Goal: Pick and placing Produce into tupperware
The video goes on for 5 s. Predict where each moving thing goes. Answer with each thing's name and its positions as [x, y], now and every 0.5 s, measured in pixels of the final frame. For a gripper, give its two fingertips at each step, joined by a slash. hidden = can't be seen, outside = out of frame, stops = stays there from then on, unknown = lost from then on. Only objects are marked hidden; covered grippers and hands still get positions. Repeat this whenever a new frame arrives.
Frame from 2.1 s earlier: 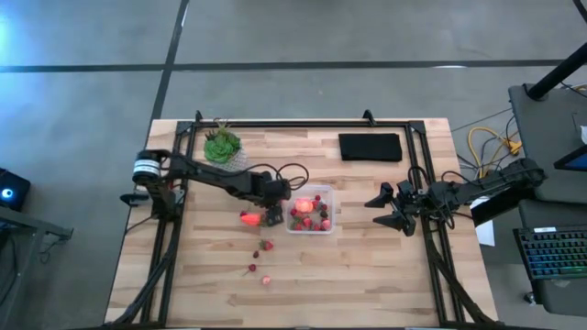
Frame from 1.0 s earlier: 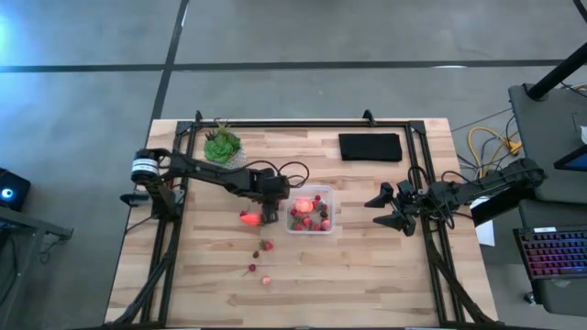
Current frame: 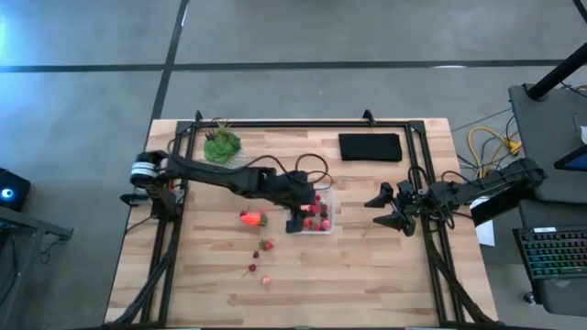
orange pepper: [253, 219] [253, 219] [253, 219] [253, 219] [253, 219] [260, 218] [296, 212] [307, 215] stops
robot's left gripper: [315, 204]/[314, 212] [300, 190]/[299, 207] [253, 205]/[248, 221] [254, 211]/[250, 227] [256, 215]/[253, 228] [256, 216]/[255, 224] [296, 201]/[295, 212] [310, 201]/[309, 214] [273, 194]/[268, 211] [268, 204]/[262, 219] [268, 207]/[265, 216]

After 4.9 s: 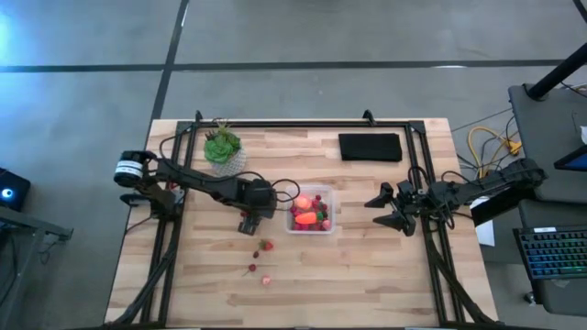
dark red cherry: [244, 214] [244, 214] [244, 214] [244, 214] [244, 214] hidden hidden hidden [297, 208] stops
robot's left gripper: [267, 206]/[264, 217] [269, 207]/[267, 213] [293, 192]/[292, 198] [282, 180]/[281, 194] [242, 202]/[241, 215] [243, 207]/[243, 219] [248, 212]/[248, 220] [264, 201]/[264, 205] [298, 198]/[297, 207] [264, 216]/[260, 229] [270, 236]/[266, 248]

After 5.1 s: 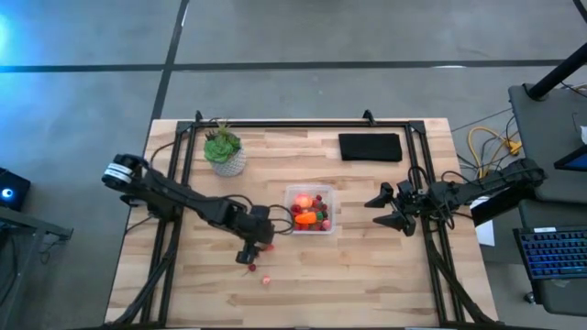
strawberry with green leaves: [266, 246] [266, 246] hidden hidden [304, 204] [312, 206] stops
small dark berry: [256, 254] hidden hidden hidden [256, 254] [256, 254] [256, 254] hidden hidden [234, 271] hidden
robot's left gripper: [270, 238]/[266, 250] [272, 237]/[269, 250] [270, 236]/[269, 244] [275, 233]/[274, 240] [303, 196]/[304, 207] [260, 210]/[260, 222] [246, 235]/[252, 243] [249, 242]/[260, 252] [247, 255]/[255, 265] [232, 265]/[238, 276] [230, 267]/[234, 279]

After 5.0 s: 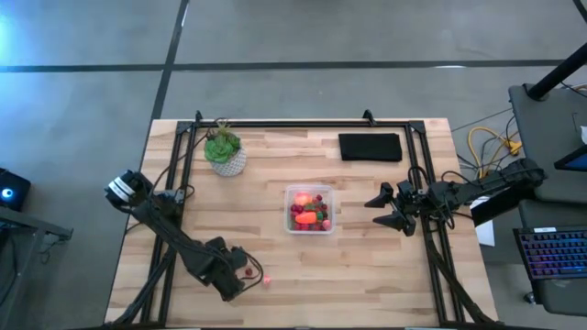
robot's left gripper: [230, 267]/[234, 279] [232, 269]/[234, 275] [234, 267]/[236, 273] [233, 268]/[235, 273] [239, 271]/[240, 274] [288, 234]/[288, 237] [302, 200]/[305, 210] [249, 241]/[255, 250] [239, 264]/[247, 271] [247, 275]/[255, 282] [254, 274]/[259, 280]

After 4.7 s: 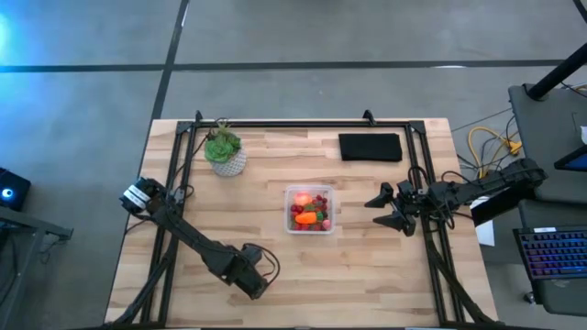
robot's left gripper: [247, 275]/[254, 282] [255, 273]/[260, 279] [258, 269]/[263, 275] [258, 272]/[263, 278] [261, 274]/[264, 277] [297, 233]/[298, 237] [300, 207]/[303, 220] [266, 252]/[271, 264] [259, 273]/[265, 283] [263, 282]/[269, 292] [267, 282]/[272, 293]

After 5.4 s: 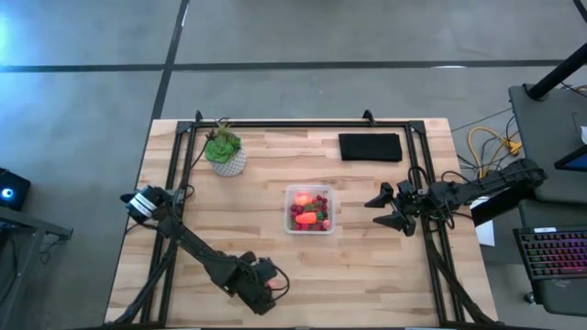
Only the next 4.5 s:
small pink fruit: [271, 283] [276, 282] [293, 244] [309, 205] [303, 205] stops
robot's left gripper: [269, 281]/[273, 290] [277, 279]/[279, 284] [305, 226]/[306, 232] [307, 201]/[310, 208] [304, 199]/[309, 214] [256, 208]/[253, 227] [231, 194]/[228, 212] [221, 185]/[220, 202] [229, 192]/[229, 208] [228, 182]/[230, 197]

